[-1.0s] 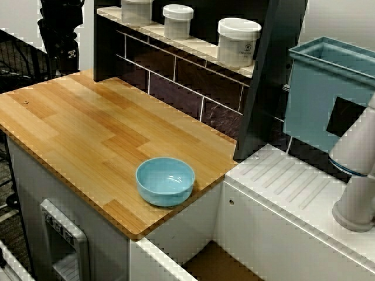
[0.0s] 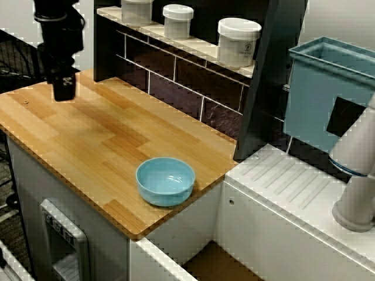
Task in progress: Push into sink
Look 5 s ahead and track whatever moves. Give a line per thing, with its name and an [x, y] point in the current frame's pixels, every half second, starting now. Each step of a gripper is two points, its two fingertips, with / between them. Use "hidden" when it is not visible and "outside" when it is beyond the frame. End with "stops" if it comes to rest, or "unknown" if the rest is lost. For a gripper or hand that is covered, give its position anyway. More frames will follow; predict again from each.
light blue bowl: [165, 181] [165, 181] [165, 181] [165, 181] [165, 181] [167, 182] [175, 186] [186, 206] [253, 277] [258, 275] [259, 275]
black robot gripper: [64, 100]/[50, 82] [84, 116]/[68, 97] [108, 135]/[91, 114] [121, 143]/[105, 121] [133, 150]/[117, 128] [139, 159]/[124, 135] [145, 164]/[130, 141] [163, 175]/[148, 149] [176, 183]/[159, 156] stops

